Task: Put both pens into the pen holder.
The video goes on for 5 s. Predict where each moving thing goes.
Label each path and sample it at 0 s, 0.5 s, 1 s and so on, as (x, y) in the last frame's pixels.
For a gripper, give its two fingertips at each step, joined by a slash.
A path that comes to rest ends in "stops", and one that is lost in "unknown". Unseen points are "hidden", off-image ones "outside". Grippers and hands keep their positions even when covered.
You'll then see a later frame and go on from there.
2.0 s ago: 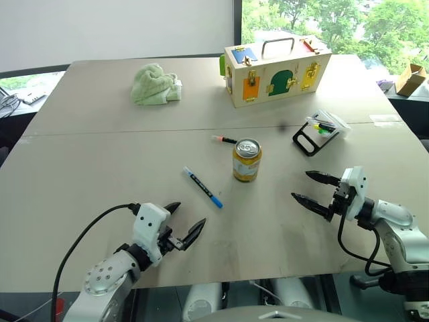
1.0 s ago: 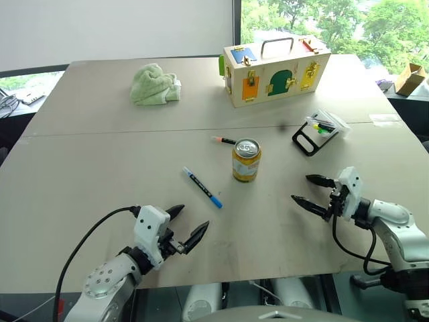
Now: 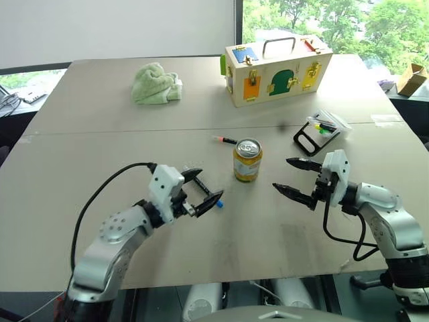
yellow drink can: (247, 160) (247, 160) (248, 159) (234, 158) (167, 164) (100, 170) (87, 174) (86, 174) (86, 174) (89, 175) (88, 178)
left gripper: (203, 169)/(224, 191) (220, 161)/(241, 180) (237, 152)/(258, 169) (231, 146)/(253, 160) (162, 151)/(186, 158) (92, 157)/(118, 155) (77, 158)/(106, 155) (73, 122)/(108, 120) (146, 144)/(174, 149) (189, 181)/(214, 187) (197, 183)/(217, 187)
right gripper: (286, 160)/(272, 184) (293, 164)/(279, 188) (300, 168)/(286, 193) (301, 169)/(287, 194) (284, 159)/(277, 189) (267, 149)/(266, 184) (265, 151)/(263, 185) (267, 151)/(264, 184) (270, 156)/(266, 190) stops

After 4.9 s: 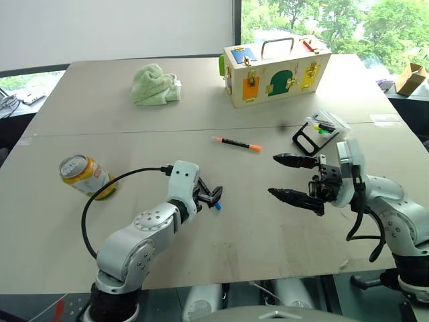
yellow drink can: (88, 177) (89, 182) (89, 181) (88, 180) (84, 182) (80, 184) stops
black pen with blue cap: (204, 188) (213, 182) (232, 172) (244, 166) (242, 166) (240, 165) (234, 165) (226, 165) (224, 166) (236, 173) (241, 179)
left gripper: (199, 182)/(222, 187) (190, 187)/(195, 188) (185, 181)/(201, 181) (181, 175)/(207, 181) (179, 174)/(201, 189) (178, 172)/(195, 197) (191, 163)/(204, 180) (207, 153)/(216, 160) (222, 148)/(226, 151) (245, 156)/(248, 162) (253, 158)/(257, 168)
right gripper: (273, 157)/(267, 190) (273, 160)/(269, 194) (278, 163)/(273, 197) (278, 166)/(273, 197) (267, 169)/(263, 186) (255, 172)/(253, 176) (253, 175)/(250, 180) (250, 177)/(247, 183) (246, 178)/(241, 187) (234, 167)/(227, 191) (230, 172)/(225, 189)

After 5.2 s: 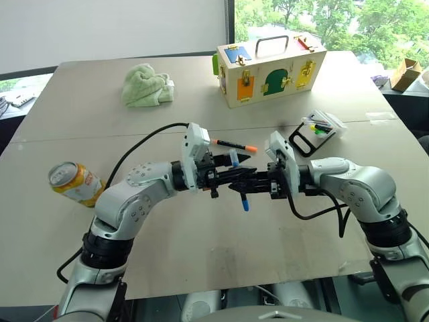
yellow drink can: (80, 184) (80, 184) (80, 184) (80, 184) (80, 184) (86, 178) (86, 178) (86, 179) stops
black pen with blue cap: (240, 181) (278, 141) (310, 114) (310, 118) (316, 123) (323, 125) (323, 125) (322, 125) (320, 124) (318, 123) hidden
black pen with orange cap: (233, 146) (233, 146) (233, 146) (233, 146) (233, 146) (237, 144) (238, 144) (241, 141) (247, 136) (253, 131) (263, 129)
left gripper: (251, 156)/(257, 169) (225, 138)/(239, 155) (227, 135)/(243, 153) (227, 136)/(243, 153) (224, 137)/(239, 154) (219, 125)/(234, 139) (236, 119)/(249, 141) (242, 132)/(250, 151) (251, 128)/(256, 138) (259, 123)/(261, 126) (271, 119)/(273, 123)
right gripper: (230, 178)/(228, 187) (270, 137)/(267, 144) (306, 98)/(301, 107) (306, 102)/(297, 112) (316, 90)/(296, 114) (305, 118)/(287, 145) (302, 148)/(288, 174) (307, 155)/(291, 179) (304, 151)/(289, 173) (301, 148)/(286, 167) (284, 106)/(272, 113)

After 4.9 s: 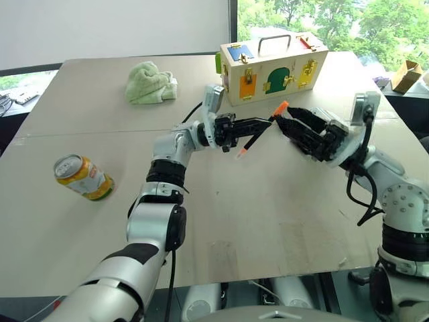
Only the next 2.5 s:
black pen with orange cap: (262, 130) (268, 126) (270, 125) (282, 122) (297, 118) (312, 114)
left gripper: (270, 120)/(271, 123) (276, 116)/(278, 119) (279, 115)/(281, 119) (275, 115)/(282, 128) (273, 120)/(282, 135) (271, 125)/(282, 143)
right gripper: (287, 108)/(274, 116) (272, 99)/(263, 103) (273, 97)/(269, 99) (280, 97)/(275, 101) (290, 97)/(285, 102) (300, 97)/(295, 104)

